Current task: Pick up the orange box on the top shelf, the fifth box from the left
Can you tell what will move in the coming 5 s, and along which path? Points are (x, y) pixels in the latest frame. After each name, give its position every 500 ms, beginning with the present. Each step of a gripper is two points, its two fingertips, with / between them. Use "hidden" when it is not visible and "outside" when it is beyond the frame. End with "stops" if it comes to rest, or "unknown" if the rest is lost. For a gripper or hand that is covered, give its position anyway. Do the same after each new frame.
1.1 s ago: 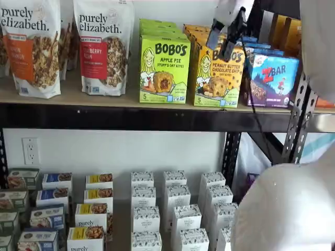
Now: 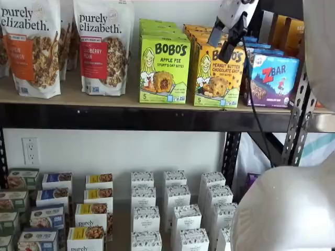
gripper: (212, 45)/(224, 61) (212, 35)/(221, 53) (212, 33)/(220, 51) (212, 41)/(220, 59) (211, 46)/(220, 64) (212, 48)/(221, 66) (214, 49)/(224, 66) (215, 50)/(224, 67) (216, 51)/(223, 65) (216, 53)/(220, 65) (216, 54)/(219, 66)

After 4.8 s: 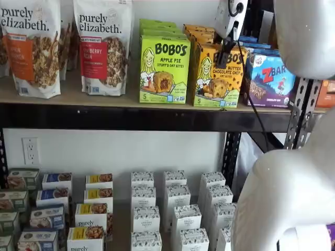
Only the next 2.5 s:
orange Bobo's oat bites box: (219, 76) (218, 75) (219, 75) (225, 80) (230, 85) (236, 89)
gripper: (216, 53)/(220, 66) (216, 54)/(219, 66) (217, 53)/(220, 65) (223, 57)/(227, 69) (229, 61)/(233, 74) (234, 65)/(240, 78)

